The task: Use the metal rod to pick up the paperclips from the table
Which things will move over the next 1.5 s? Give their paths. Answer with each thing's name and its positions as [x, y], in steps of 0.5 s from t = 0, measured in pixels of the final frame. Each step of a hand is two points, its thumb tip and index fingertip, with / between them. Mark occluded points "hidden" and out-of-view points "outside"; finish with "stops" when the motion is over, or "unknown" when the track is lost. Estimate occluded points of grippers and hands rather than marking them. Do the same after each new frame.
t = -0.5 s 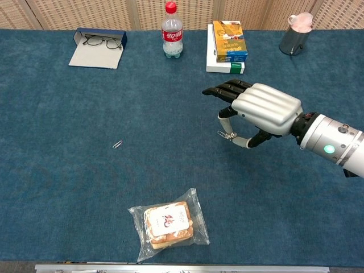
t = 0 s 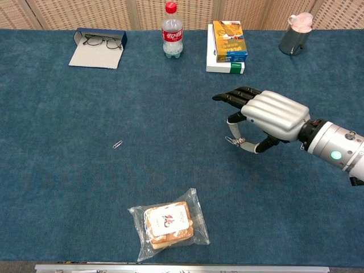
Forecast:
short metal rod: [239, 141] [246, 137] [259, 129] [272, 120]
silver paperclip: [230, 140] [235, 136] [248, 128] [260, 119]
silver paperclip: [236, 143] [241, 138] [253, 129] [266, 120]
five-fingered robot hand: [242, 145]/[238, 138] [249, 141]/[245, 134] [262, 133]/[259, 126] [275, 123]/[272, 117]

